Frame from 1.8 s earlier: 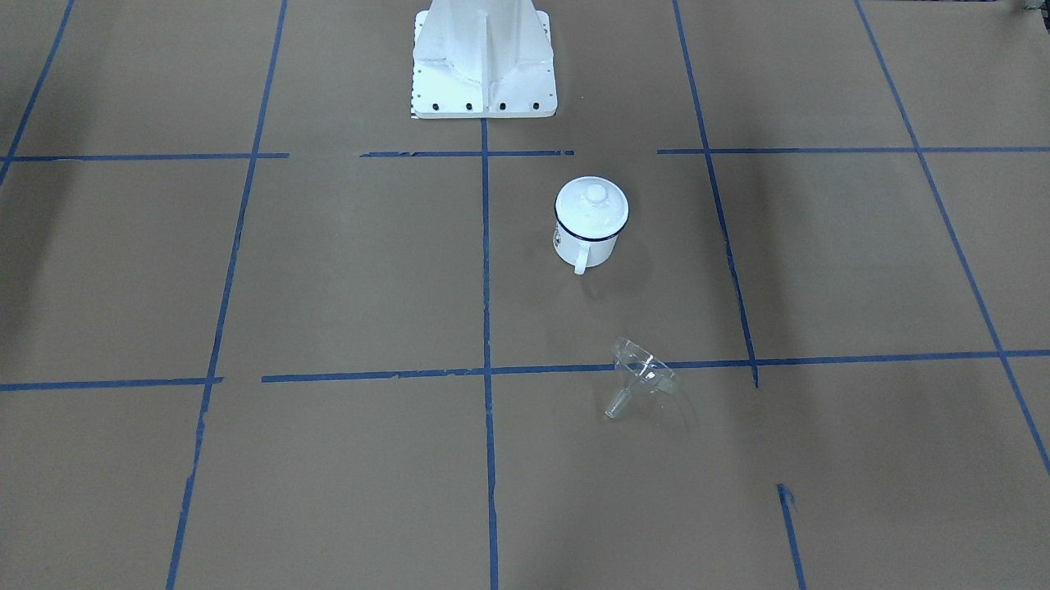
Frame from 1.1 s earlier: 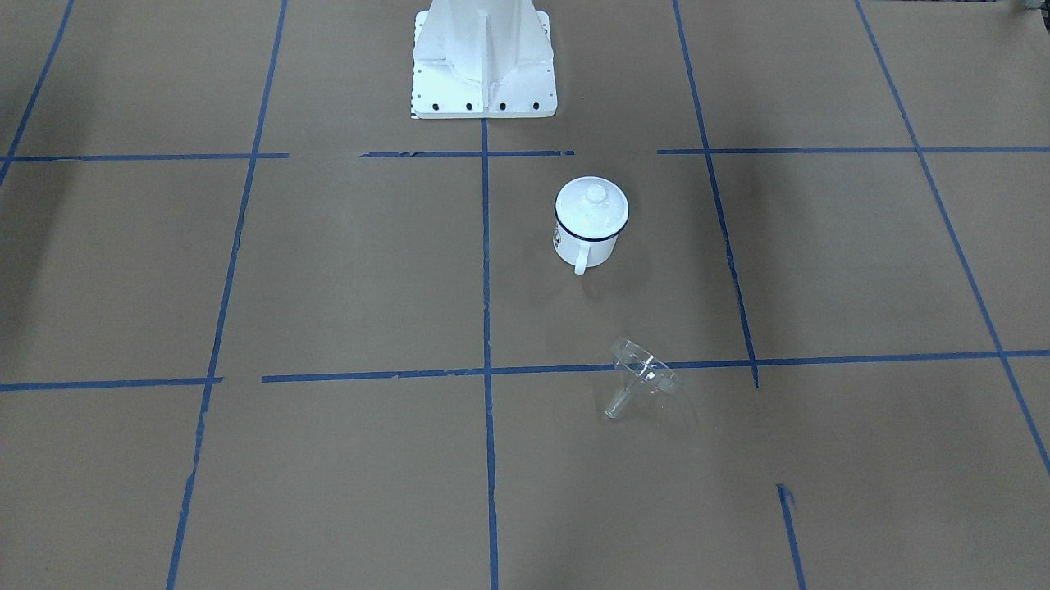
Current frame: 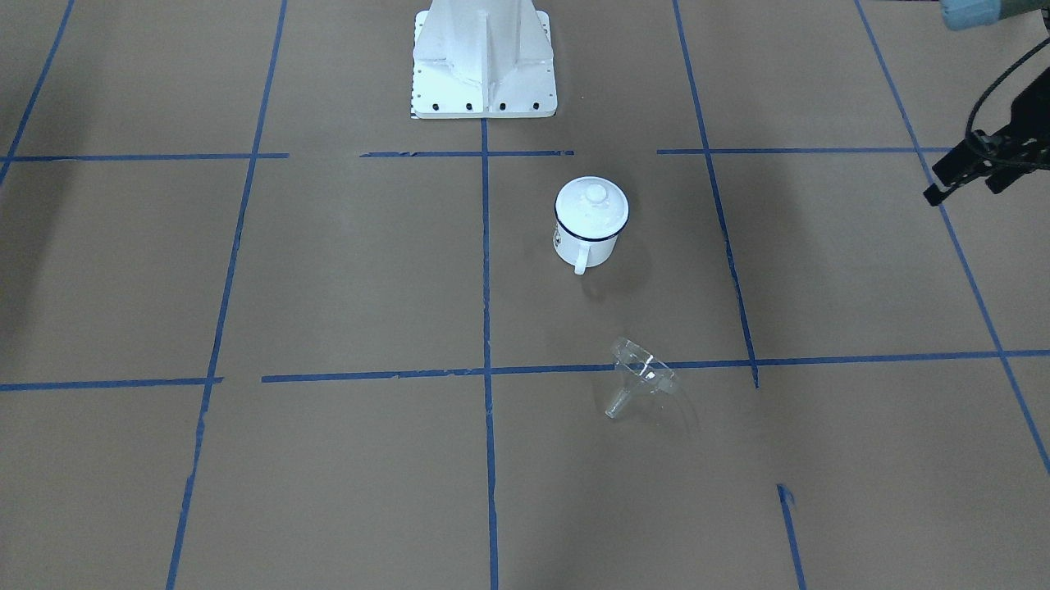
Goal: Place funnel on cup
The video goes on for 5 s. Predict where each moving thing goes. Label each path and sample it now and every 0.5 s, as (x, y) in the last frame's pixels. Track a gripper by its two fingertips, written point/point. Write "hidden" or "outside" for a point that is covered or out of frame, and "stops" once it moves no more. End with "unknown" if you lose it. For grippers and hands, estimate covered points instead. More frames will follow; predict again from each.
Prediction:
white round lid: (591, 205) (591, 205) (591, 205) (591, 205) (591, 205) (591, 205) (591, 205) (601, 203) (644, 195) (670, 198) (683, 209)
robot's left gripper: (934, 190)/(878, 202) (731, 174)/(675, 191) (651, 163)/(597, 184) (629, 179)/(578, 199) (620, 186)/(574, 203) (617, 185)/(574, 202) (611, 188)/(579, 200) (607, 182)/(587, 189) (653, 171)/(633, 179) (691, 176)/(673, 183) (699, 194)/(682, 201)

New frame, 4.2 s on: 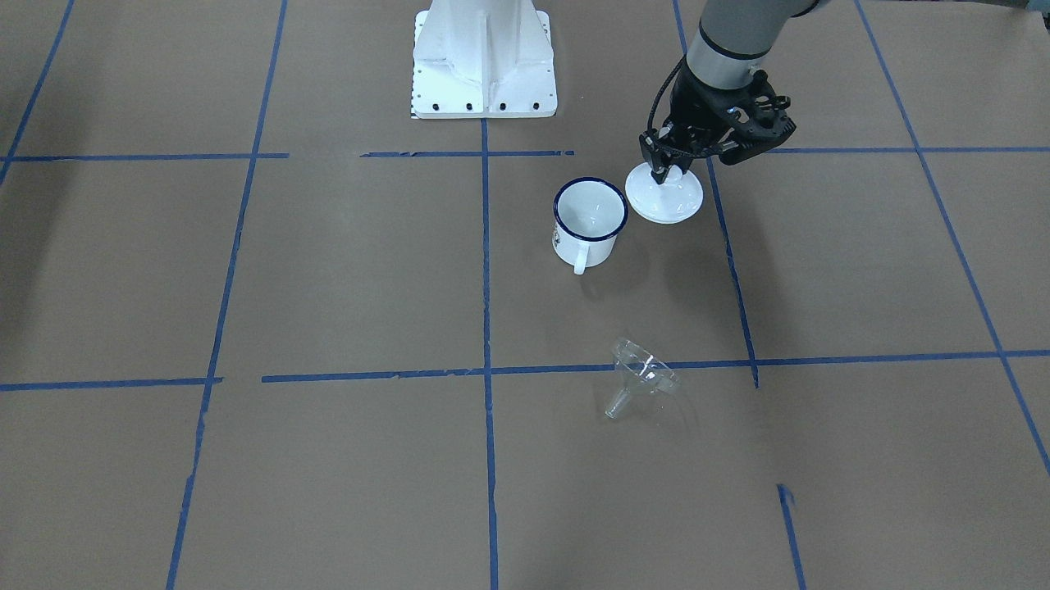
white round lid: (663, 192) (676, 203) (689, 213) (683, 211) (677, 210) stops
robot's left gripper: (676, 172)/(657, 180) (692, 186)/(675, 193) (702, 196)/(684, 204) (694, 192)/(677, 198) (694, 186)/(669, 196) (717, 182)/(672, 199) (733, 241)/(703, 270) (701, 319)/(700, 353) (671, 354)/(681, 386) (661, 359)/(673, 389) (654, 363)/(663, 389)

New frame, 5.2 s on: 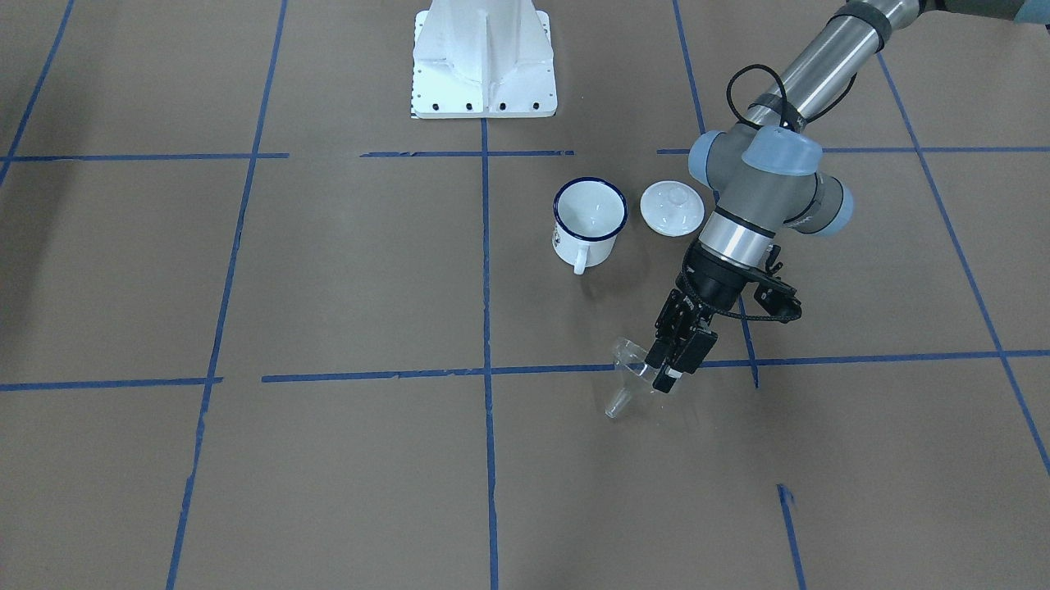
clear funnel: (640, 375) (640, 375) (635, 353) (630, 320) (629, 250) (630, 199) (624, 183) (602, 189) (594, 194) stops
robot's left gripper: (651, 367)/(658, 389) (647, 374)/(652, 389) (644, 378)/(645, 382) (638, 336)/(639, 338) (624, 270)/(624, 272) (619, 214)/(617, 217) (601, 213)/(599, 216) (576, 204)/(574, 207) (574, 210)/(572, 213) (572, 220)/(570, 222) (572, 223)/(570, 225)

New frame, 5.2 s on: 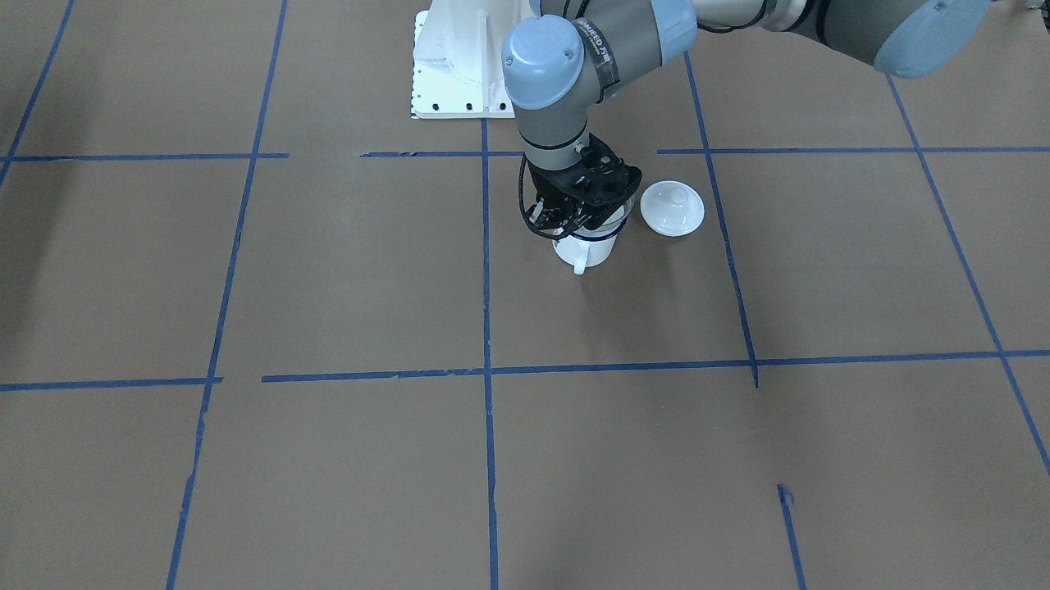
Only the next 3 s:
robot's left gripper: (572, 223)/(570, 225) (582, 214)/(563, 233) (632, 201)/(583, 235) (791, 200)/(729, 222) (993, 226)/(926, 236) outside outside

